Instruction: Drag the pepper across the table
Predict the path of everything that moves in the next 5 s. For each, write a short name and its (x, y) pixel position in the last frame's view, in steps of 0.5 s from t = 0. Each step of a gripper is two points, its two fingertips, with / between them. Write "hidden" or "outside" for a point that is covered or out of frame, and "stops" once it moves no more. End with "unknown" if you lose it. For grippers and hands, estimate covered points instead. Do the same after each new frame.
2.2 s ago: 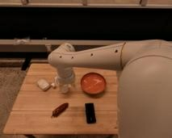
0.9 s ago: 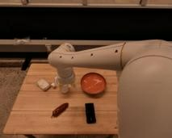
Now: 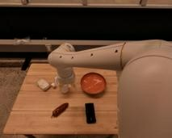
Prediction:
robot's right gripper: (60, 91)/(77, 89) (60, 91)/(77, 89) (60, 91)/(77, 89) (59, 93)/(76, 91) (56, 100)/(73, 98) (53, 107)/(70, 105) (52, 109)/(68, 108) (54, 107)/(70, 107) (54, 107)/(69, 107) (55, 108)/(69, 109) (60, 109)/(64, 109)

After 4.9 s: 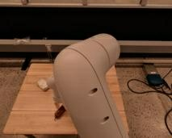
dark red pepper: (61, 111) (60, 112) (58, 114) (52, 119) (51, 120) (51, 120) (51, 120) (51, 120) hidden hidden hidden
robot's right gripper: (59, 109)/(65, 109) (61, 109)/(62, 109) (61, 106)/(62, 106) (62, 102)/(64, 102) (53, 104)/(66, 103) (42, 118)/(60, 110) (37, 128)/(55, 116) (33, 133)/(50, 118) (33, 130)/(48, 115) (35, 127)/(50, 113) (36, 127)/(50, 113)

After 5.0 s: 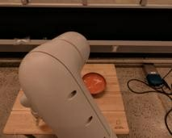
robot's right gripper: (36, 127)/(50, 113) (42, 123)/(47, 118) (44, 120)/(45, 119) (43, 119)/(44, 118) (39, 117)/(40, 116) (34, 116)/(35, 115) (29, 115)/(30, 114) (24, 115)/(26, 113) (15, 118)/(26, 106) (11, 121)/(28, 103) (11, 121)/(28, 103)

